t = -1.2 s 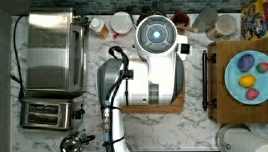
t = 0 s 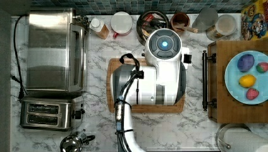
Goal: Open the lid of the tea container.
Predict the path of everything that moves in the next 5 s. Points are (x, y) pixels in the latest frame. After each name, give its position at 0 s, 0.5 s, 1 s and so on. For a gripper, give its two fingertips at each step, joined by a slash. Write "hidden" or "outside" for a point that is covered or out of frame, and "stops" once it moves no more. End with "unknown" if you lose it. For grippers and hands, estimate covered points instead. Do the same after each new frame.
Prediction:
gripper: (159, 67)/(155, 62) (170, 86)/(160, 71) (173, 95)/(163, 80) (173, 88)/(163, 72) (172, 93)/(163, 78) (171, 94)/(162, 79) (168, 94)/(159, 80) (167, 90)/(160, 79) (168, 85)/(163, 78) stops

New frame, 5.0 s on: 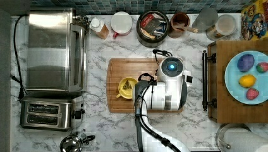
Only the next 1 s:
gripper: (169, 87)/(164, 80) (166, 78)/(160, 71) (163, 72)/(155, 66)

